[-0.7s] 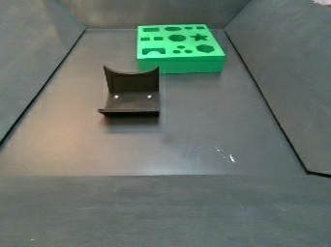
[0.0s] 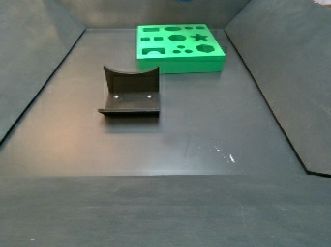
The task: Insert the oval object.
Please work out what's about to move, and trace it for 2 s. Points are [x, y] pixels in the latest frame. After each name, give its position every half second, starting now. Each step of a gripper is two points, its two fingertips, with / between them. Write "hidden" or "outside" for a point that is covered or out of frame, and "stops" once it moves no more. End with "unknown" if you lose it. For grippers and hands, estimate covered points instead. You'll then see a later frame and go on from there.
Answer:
dark blue oval peg: [183, 1] [180, 6] [177, 12] [174, 13] [172, 23]
robot gripper: outside outside [167, 7]/[188, 7] [163, 8]/[184, 8] [162, 20]/[182, 20]

